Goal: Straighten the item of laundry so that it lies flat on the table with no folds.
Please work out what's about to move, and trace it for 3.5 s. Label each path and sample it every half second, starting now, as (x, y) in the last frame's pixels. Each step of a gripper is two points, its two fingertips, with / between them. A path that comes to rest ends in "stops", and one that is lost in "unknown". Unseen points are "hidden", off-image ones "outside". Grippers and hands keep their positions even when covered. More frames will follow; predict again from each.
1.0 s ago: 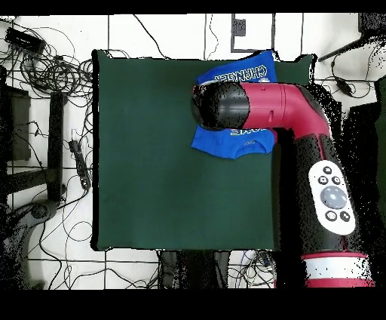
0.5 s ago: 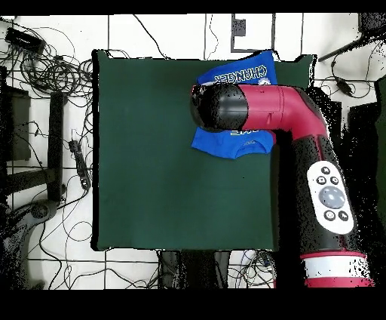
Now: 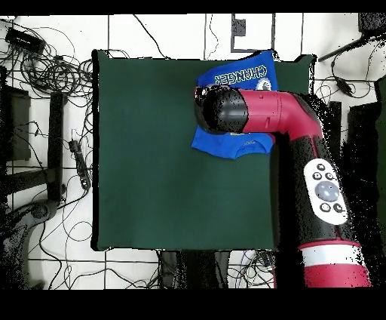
gripper: (211, 92)/(225, 93) (213, 99)/(226, 100) (213, 111)/(226, 112) (205, 119)/(218, 120) (202, 120)/(215, 120) (199, 122)/(211, 123) (190, 133)/(202, 133) (184, 139)/(196, 139)

